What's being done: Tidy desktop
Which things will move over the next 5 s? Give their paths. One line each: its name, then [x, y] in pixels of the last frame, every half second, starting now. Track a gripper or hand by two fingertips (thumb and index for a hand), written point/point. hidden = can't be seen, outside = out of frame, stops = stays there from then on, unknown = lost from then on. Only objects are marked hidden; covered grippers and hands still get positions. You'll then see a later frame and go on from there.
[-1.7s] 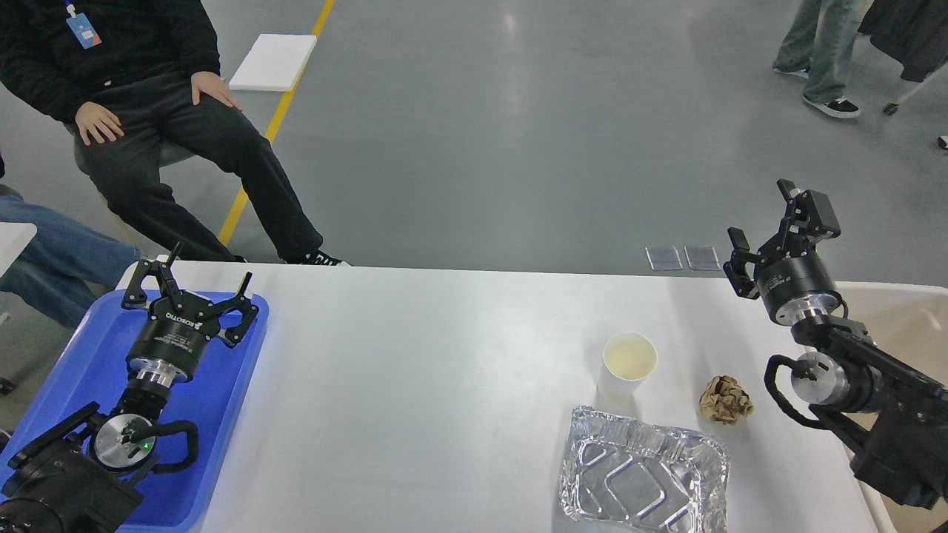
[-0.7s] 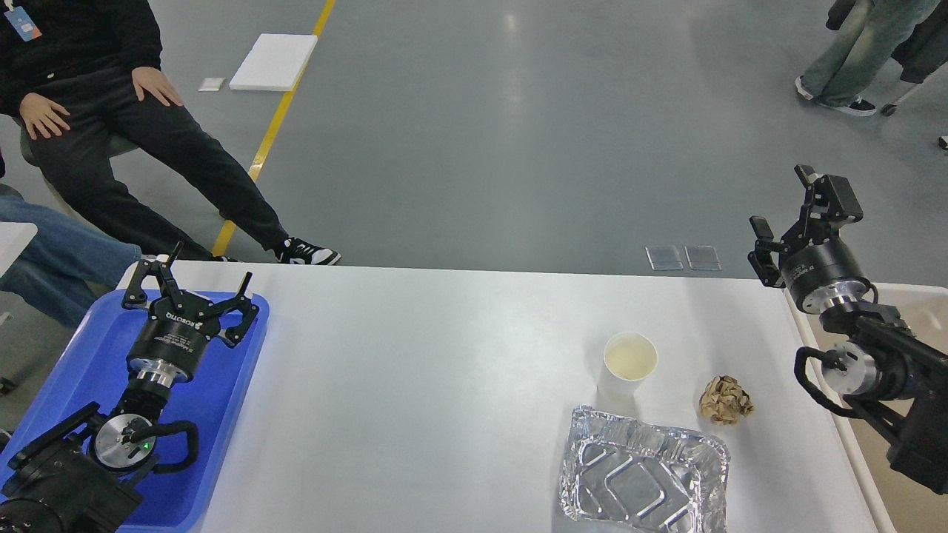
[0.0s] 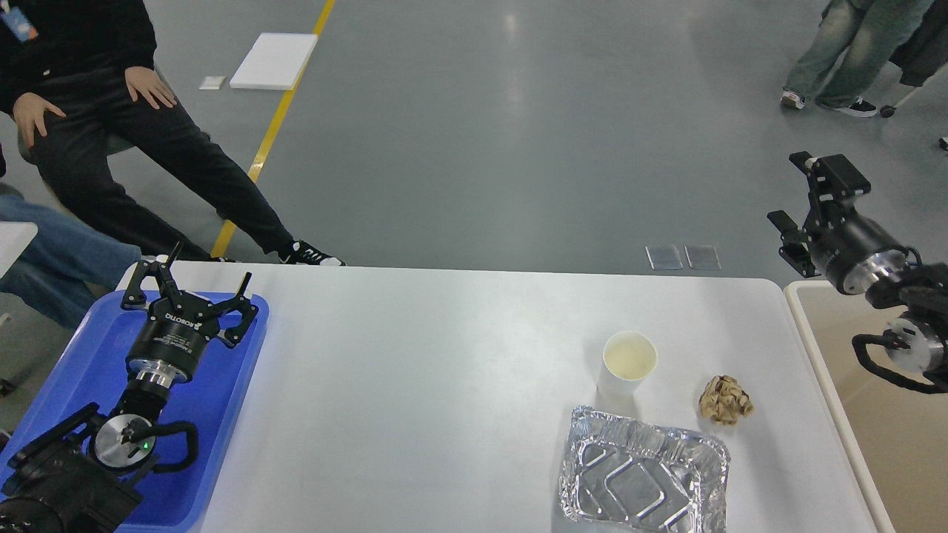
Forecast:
hand on the left: [67, 117]/[46, 138] [73, 118]/[53, 138] [89, 119]/[70, 137] [115, 119]/[98, 135] [122, 118]/[109, 134] stops
hand on the right: [133, 101]/[157, 108] [140, 100]/[164, 105] [156, 97]/[180, 100] [183, 93]/[208, 93] [190, 93]/[216, 92] stops
robot's right gripper: [809, 148]/[787, 202] [768, 139]/[775, 191] [725, 181]/[765, 221] [699, 180]/[763, 188] [697, 171]/[767, 168] [664, 178]/[731, 181] [633, 233]/[695, 239] [631, 276]/[691, 278] [616, 314]/[672, 318] [602, 329]/[657, 333] [610, 331]/[663, 333]

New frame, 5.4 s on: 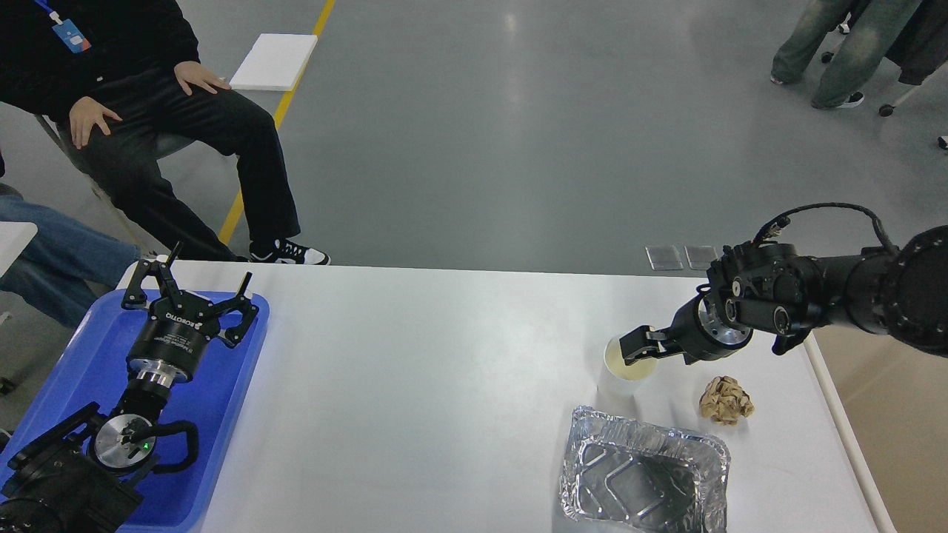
white paper cup: [627, 367] [627, 367] [627, 367] [628, 367] [643, 342] [678, 288] [715, 243] [771, 212] [910, 251] hidden hidden
hand on the left: [123, 118]/[110, 135] [123, 118]/[110, 135] [123, 118]/[110, 135] [123, 118]/[110, 135] [123, 118]/[110, 135] [123, 118]/[110, 135] [124, 118]/[110, 135] [123, 118]/[110, 135] [120, 121]/[107, 136] [123, 120]/[107, 135] [129, 101]/[124, 110]
hand on the right: [190, 93]/[216, 93] [190, 93]/[216, 93] [190, 93]/[216, 93] [190, 93]/[216, 93] [188, 93]/[215, 93] [190, 93]/[217, 93] [191, 93]/[217, 92] [190, 93]/[216, 93] [188, 95]/[215, 95] [190, 93]/[216, 93] [175, 93]/[197, 95]
robot's right gripper: [621, 347]/[673, 347] [620, 349]/[663, 350] [633, 351]/[636, 351] [637, 352]/[637, 352] [648, 328]/[648, 328] [677, 257]/[677, 257] [702, 191]/[702, 191] [777, 189]/[777, 189] [936, 235]/[936, 235] outside outside

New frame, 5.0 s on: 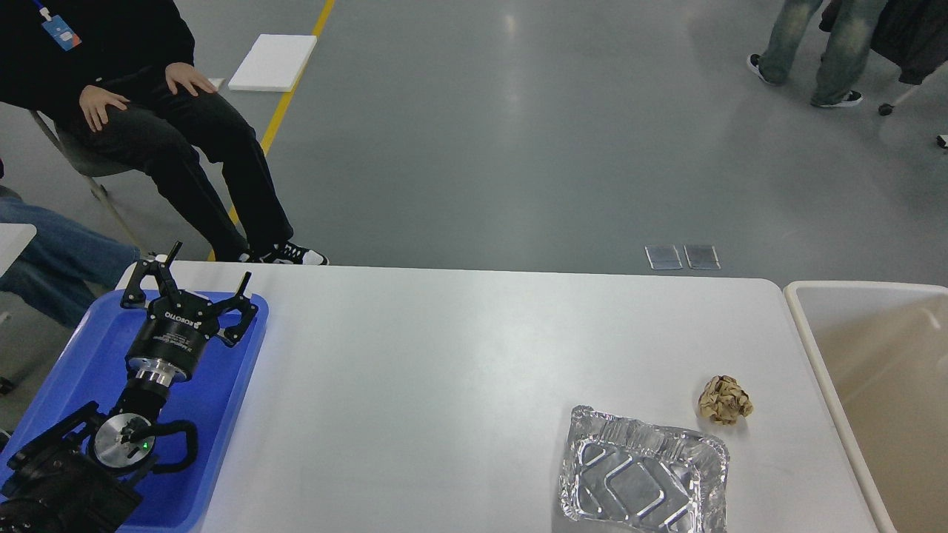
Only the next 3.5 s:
hand on the left: [129, 101]/[124, 110] outside outside [107, 76]/[120, 81] [112, 78]/[125, 83] [114, 86]/[127, 90] [111, 86]/[124, 90] [114, 92]/[126, 98]
robot's right gripper: outside outside outside outside [930, 318]/outside [801, 275]/[864, 291] [710, 280]/[773, 280] [658, 305]/[725, 302]

